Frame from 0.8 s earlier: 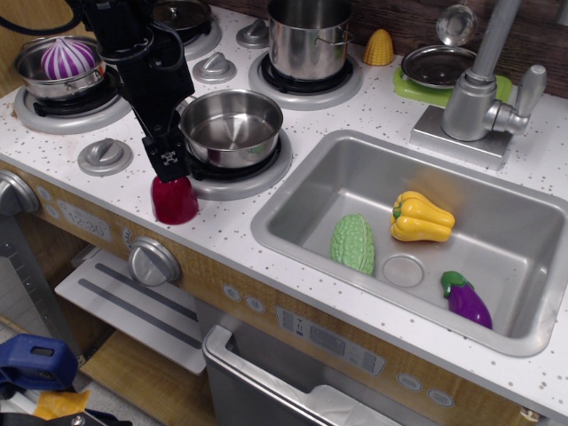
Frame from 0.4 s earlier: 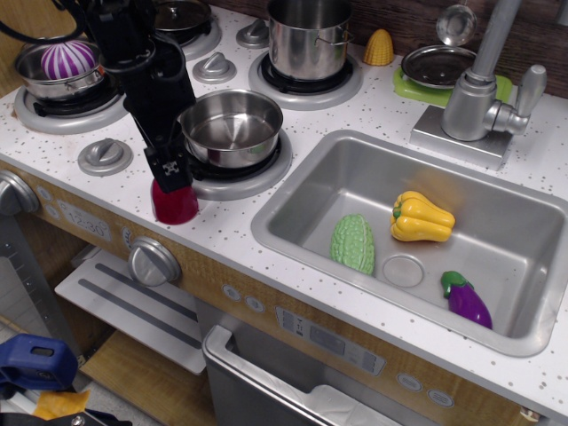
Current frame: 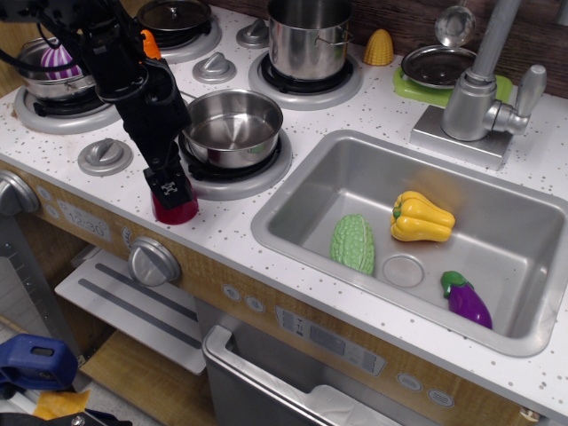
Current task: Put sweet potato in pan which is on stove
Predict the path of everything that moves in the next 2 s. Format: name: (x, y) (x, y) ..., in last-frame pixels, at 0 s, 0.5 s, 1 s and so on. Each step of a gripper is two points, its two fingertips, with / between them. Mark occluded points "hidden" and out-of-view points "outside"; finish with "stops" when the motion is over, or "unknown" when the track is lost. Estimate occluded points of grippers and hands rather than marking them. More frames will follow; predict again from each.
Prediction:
dark red toy sweet potato: (174, 199) (177, 200) (174, 189) (177, 135) (208, 94)
black robot gripper: (176, 206)/(181, 178) (175, 219)/(182, 187) (168, 215)/(177, 180) (170, 161)/(181, 127) (201, 122)/(213, 90)

